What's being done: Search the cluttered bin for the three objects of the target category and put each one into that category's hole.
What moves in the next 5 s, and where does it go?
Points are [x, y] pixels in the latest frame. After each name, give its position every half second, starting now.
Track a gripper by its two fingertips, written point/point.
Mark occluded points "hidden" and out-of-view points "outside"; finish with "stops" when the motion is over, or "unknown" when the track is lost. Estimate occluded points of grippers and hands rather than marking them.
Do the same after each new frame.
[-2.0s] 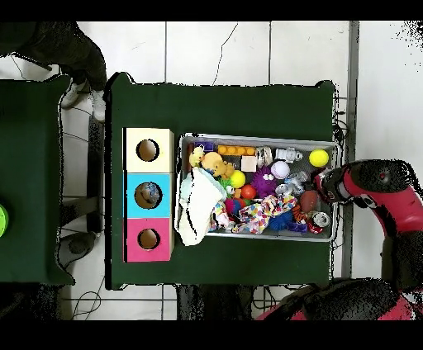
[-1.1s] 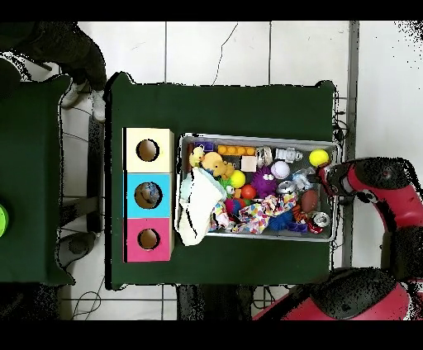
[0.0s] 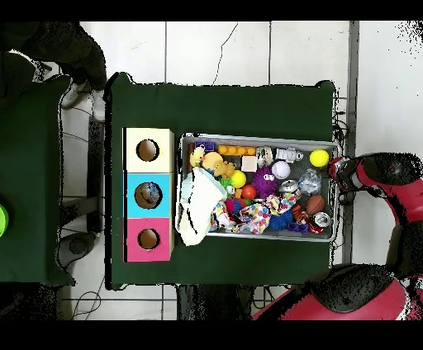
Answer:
crumpled clear plastic bottle: [310, 182] [310, 182] [310, 182] [309, 183] [308, 184] [304, 186] [295, 189] [288, 191] stops
silver can: [289, 187] [289, 187] [289, 187] [289, 187] [288, 187] [286, 189] [282, 192] stops
gripper: [324, 175]/[324, 175] [324, 175]/[324, 175] [323, 176]/[323, 176] [321, 179]/[323, 182] [315, 179]/[320, 188] [309, 183]/[314, 193] [298, 189]/[303, 199] [292, 195]/[296, 202] [294, 198]/[294, 198] [294, 198]/[294, 198] [297, 197]/[297, 197]

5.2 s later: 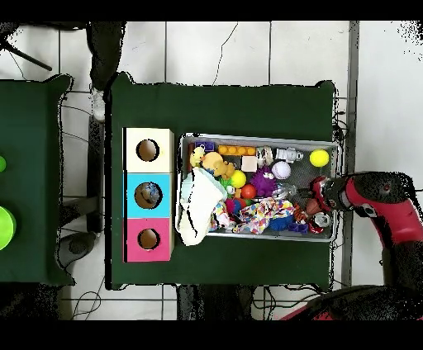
gripper: [303, 195]/[303, 195] [321, 191]/[321, 191] [317, 196]/[317, 196] [307, 204]/[307, 204] [301, 204]/[301, 204] [302, 202]/[302, 202] [303, 200]/[303, 200] [305, 198]/[305, 198] [308, 196]/[308, 196] [308, 196]/[308, 196] [305, 199]/[305, 199]

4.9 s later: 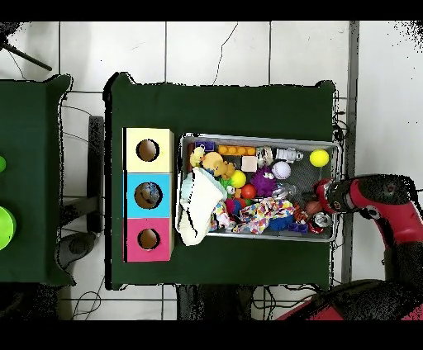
crumpled clear plastic bottle: [286, 192] [286, 192] [286, 192] [286, 192] [284, 190] [285, 190] [288, 190] [295, 186] stops
gripper: [306, 198]/[306, 198] [305, 200]/[305, 200] [304, 194]/[304, 194] [300, 192]/[300, 192] [298, 185]/[303, 195] [298, 186]/[303, 195] [303, 188]/[308, 198] [318, 185]/[324, 195] [315, 183]/[320, 193] [314, 183]/[317, 193] [300, 185]/[303, 196]

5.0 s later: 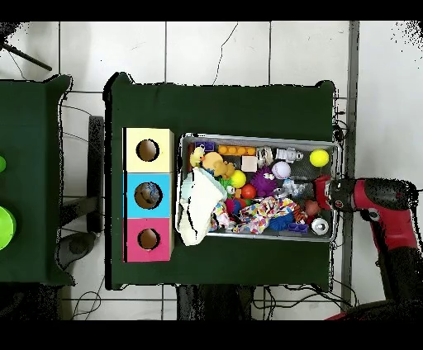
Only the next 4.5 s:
crumpled clear plastic bottle: [295, 188] [294, 186] [304, 181] [313, 180] [313, 180] [313, 180] [313, 180] [313, 179] [313, 179] [313, 189]
gripper: [300, 185]/[303, 196] [290, 184]/[293, 194] [302, 175]/[306, 184] [314, 173]/[320, 182] [313, 173]/[320, 182] [313, 173]/[320, 182] [314, 173]/[320, 183] [317, 172]/[321, 183] [318, 172]/[321, 183] [315, 185]/[318, 196]

